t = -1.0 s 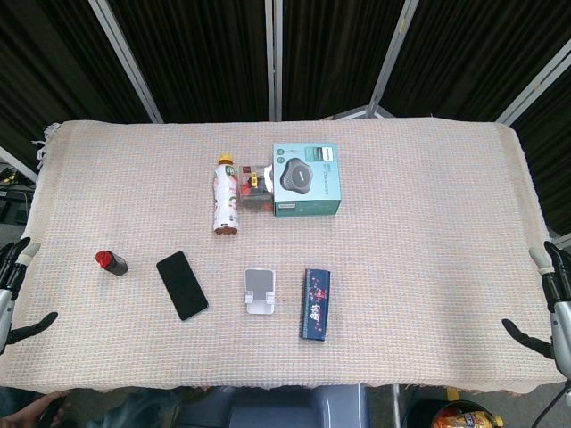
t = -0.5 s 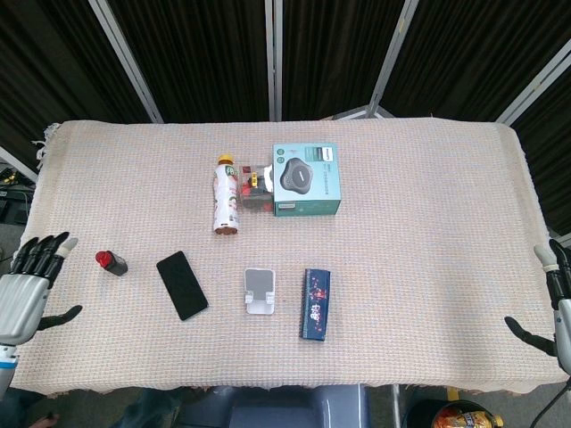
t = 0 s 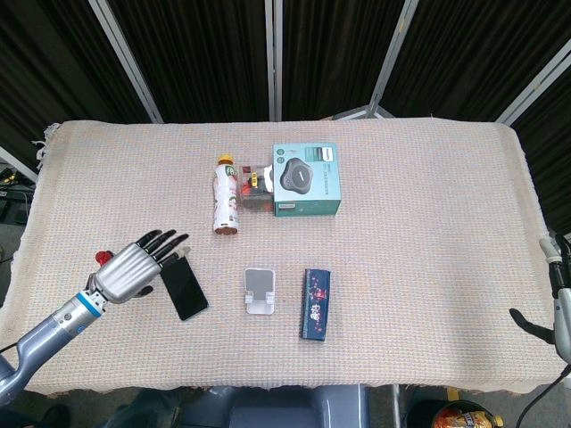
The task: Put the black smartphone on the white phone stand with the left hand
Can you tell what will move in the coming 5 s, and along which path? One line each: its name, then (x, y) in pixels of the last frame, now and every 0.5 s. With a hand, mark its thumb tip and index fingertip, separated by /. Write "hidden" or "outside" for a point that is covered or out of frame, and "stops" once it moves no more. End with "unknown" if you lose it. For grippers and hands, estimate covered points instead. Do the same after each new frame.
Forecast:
black smartphone: (182, 285) (182, 285) (182, 285) (182, 285) (183, 286) (194, 271) (221, 259) (246, 259) (259, 266) (259, 267) (260, 271)
left robot hand: (152, 289)/(188, 249) (161, 302)/(200, 280) (165, 301)/(203, 282) (166, 300)/(202, 283) (169, 300)/(202, 283) (182, 285)/(213, 272) (203, 269)/(239, 258) (224, 264)/(263, 255) (238, 267)/(276, 261) (239, 270)/(276, 263) (241, 274)/(277, 267)
right robot hand: (510, 310)/(542, 239) (514, 309)/(547, 240) (516, 309)/(549, 239) (516, 309)/(549, 239) (516, 309)/(549, 239) (516, 311)/(550, 240) (521, 312)/(556, 246) (526, 314)/(565, 252) (531, 315)/(569, 253) stops

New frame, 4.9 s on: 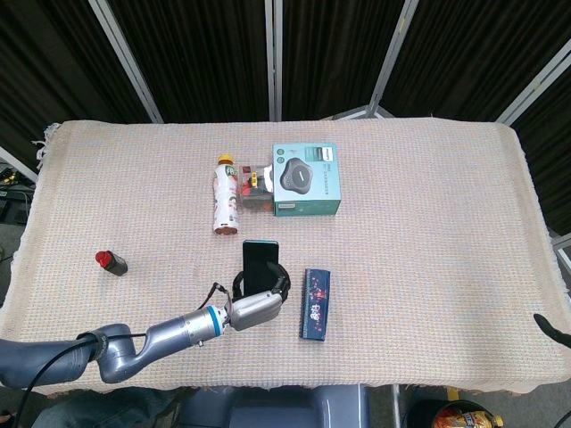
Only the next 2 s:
left robot hand: (241, 274)/(277, 267) (240, 275)/(276, 269) (241, 277)/(282, 268) (231, 268)/(279, 251) (152, 263)/(173, 213)

